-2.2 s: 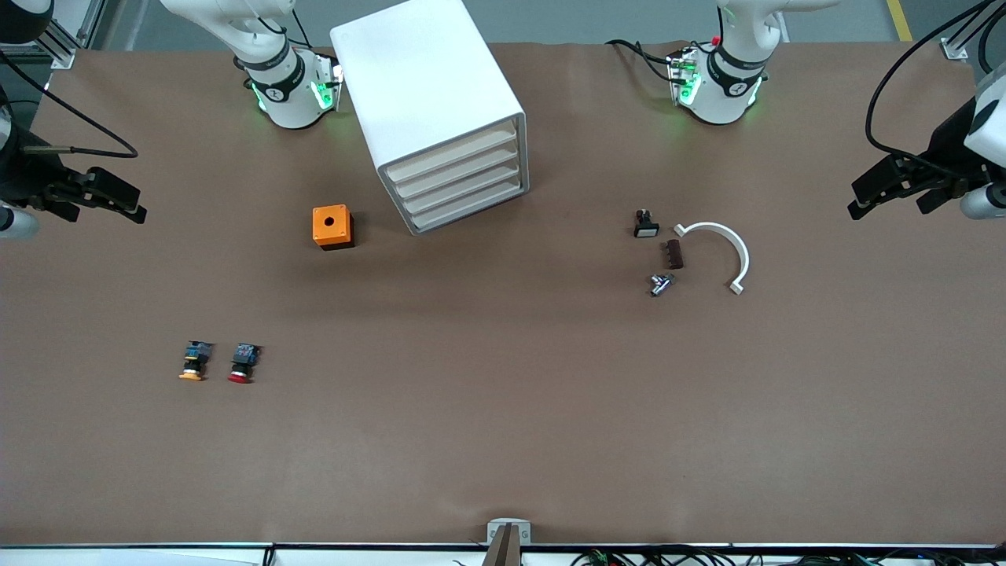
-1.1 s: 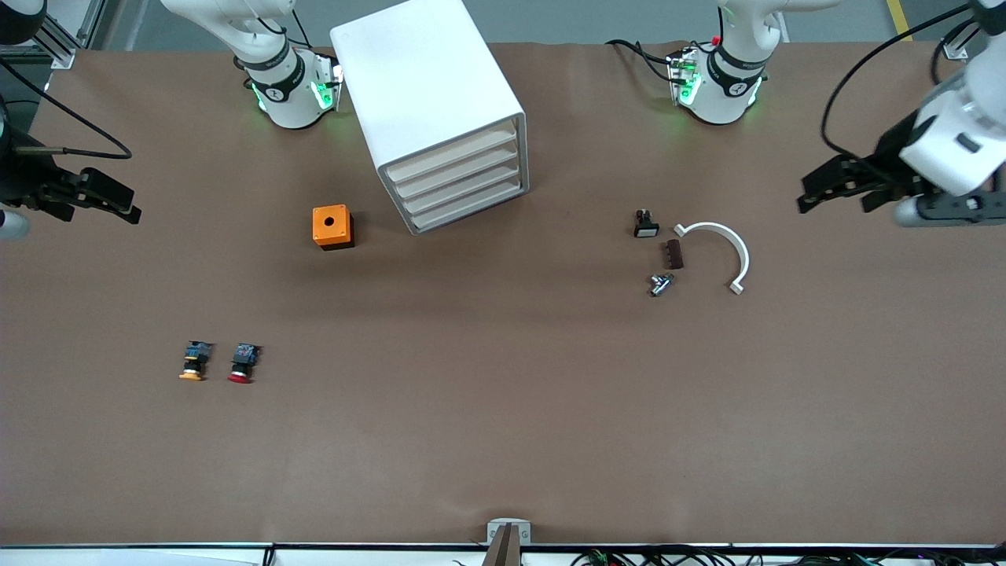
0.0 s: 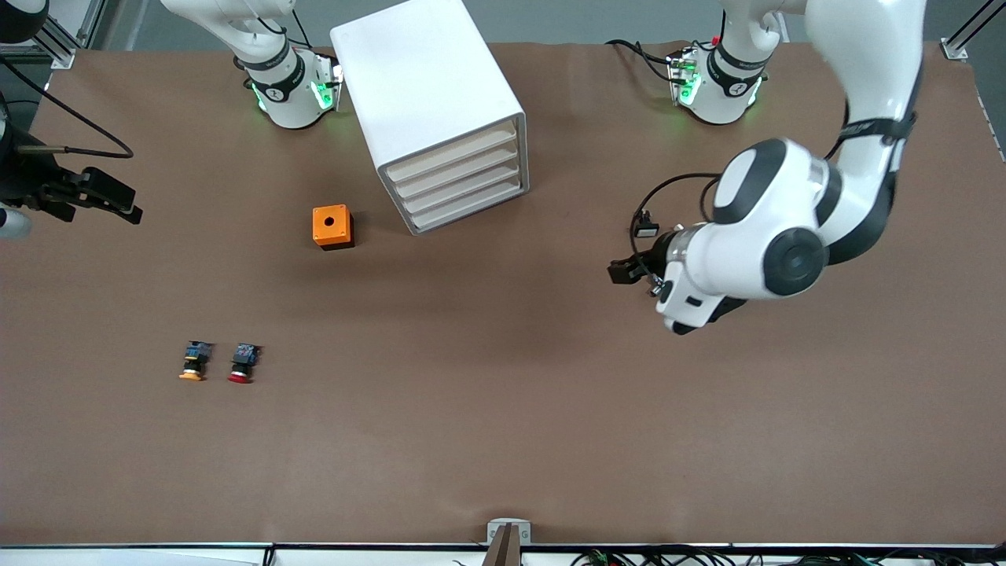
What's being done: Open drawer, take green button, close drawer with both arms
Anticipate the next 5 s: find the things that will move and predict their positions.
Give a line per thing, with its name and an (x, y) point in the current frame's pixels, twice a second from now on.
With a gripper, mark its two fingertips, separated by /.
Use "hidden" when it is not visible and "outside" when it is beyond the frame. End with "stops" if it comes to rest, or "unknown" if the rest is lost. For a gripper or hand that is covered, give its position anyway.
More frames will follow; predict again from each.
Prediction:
robot's left gripper: (613, 267)/(657, 245) (579, 289)/(612, 257) (569, 299)/(589, 261) (547, 289)/(561, 248) (520, 267)/(523, 229) (506, 239)/(503, 212) (500, 198)/(499, 183) (499, 187)/(497, 173) (495, 174)/(493, 164) stops

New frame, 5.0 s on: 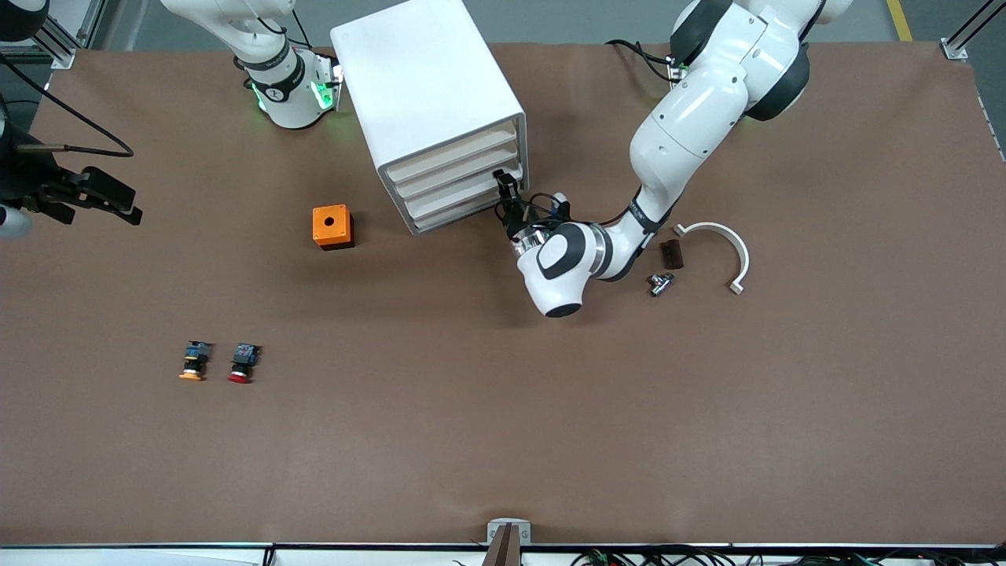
white drawer: (439, 135) (452, 164) (462, 185) stops
green push button: hidden (484, 193) (491, 210) stops
robot's left gripper: (496, 173)/(496, 170) (510, 196)/(510, 194) (524, 220)/(523, 217) (529, 241)/(533, 219) (532, 280)/(551, 243) (567, 308)/(595, 273) (589, 355)/(618, 322) (576, 362)/(608, 333) (559, 354)/(597, 330) (567, 359)/(605, 334) (571, 360)/(609, 335)
robot's right gripper: (75, 218)/(138, 219) (75, 218)/(137, 219) (68, 211)/(131, 212) (80, 229)/(140, 231) (105, 267)/(162, 269) (173, 260)/(226, 272) (309, 244)/(353, 268) (396, 228)/(432, 255) (448, 215)/(481, 241) (467, 210)/(498, 236) (478, 201)/(507, 226)

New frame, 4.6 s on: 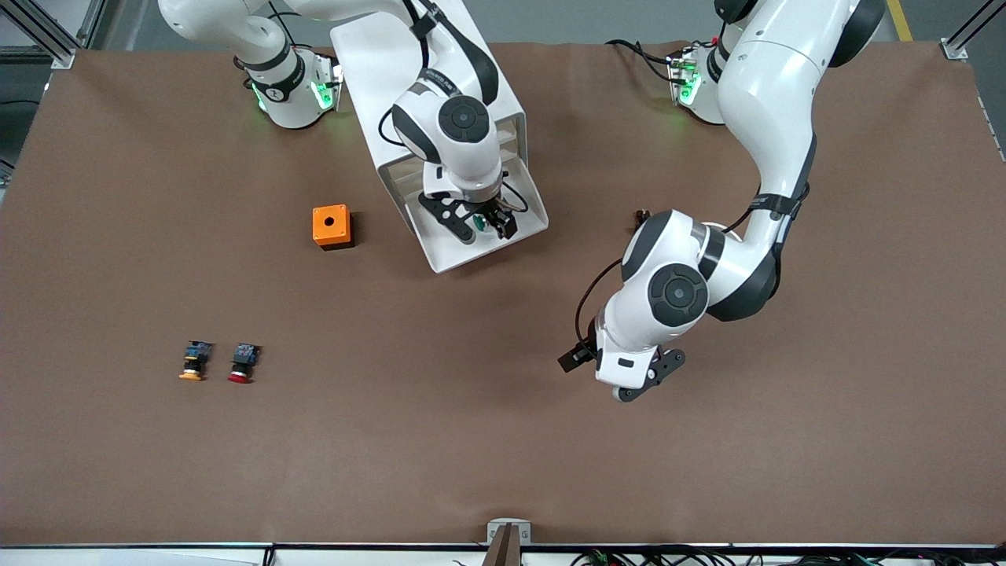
white drawer: (464, 189) (464, 189) (464, 189) (464, 189) (464, 189) (464, 189) (464, 189) (463, 186) (458, 176) (451, 161) (441, 140)
green push button: (492, 214) (492, 214) (492, 214) (492, 214) (484, 227) (403, 277) (324, 316) (276, 339) (283, 352) (289, 360) (291, 361)
robot's left gripper: (569, 360)/(606, 335) (571, 359)/(608, 334) (573, 360)/(611, 334) (588, 367)/(626, 342) (573, 359)/(612, 335) (544, 337)/(584, 317) (505, 314)/(546, 300) (478, 292)/(519, 282) (464, 263)/(503, 252) (453, 246)/(491, 234) (442, 227)/(479, 213)
robot's right gripper: (470, 207)/(501, 233) (480, 199)/(508, 224) (483, 202)/(505, 222) (487, 207)/(501, 219) (481, 215)/(496, 229) (395, 269)/(415, 279) (300, 311)/(322, 315) (270, 332)/(291, 333) (279, 349)/(298, 350) (281, 356)/(299, 358) (278, 358)/(303, 360)

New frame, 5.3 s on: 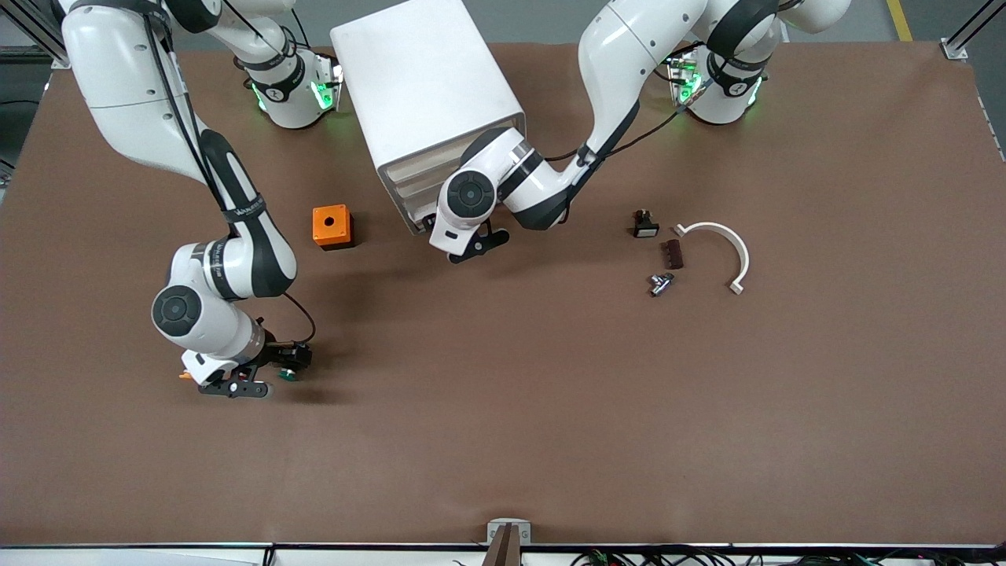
robot's left gripper: (437, 220)/(473, 204) (431, 214)/(466, 197) (432, 224)/(469, 206) (476, 232)/(521, 213) (593, 206)/(646, 198) (746, 199)/(799, 197) (808, 216)/(869, 215) (838, 222)/(901, 222) (854, 227)/(917, 224) (860, 241)/(923, 237) (869, 210)/(934, 206)
robot's right gripper: (261, 361)/(301, 363) (221, 352)/(267, 352) (176, 319)/(228, 319) (132, 298)/(192, 299) (115, 301)/(174, 303) (119, 281)/(178, 282) (111, 269)/(172, 270) (96, 241)/(159, 242) (90, 216)/(153, 217) (71, 200)/(137, 202) (62, 207)/(127, 212)

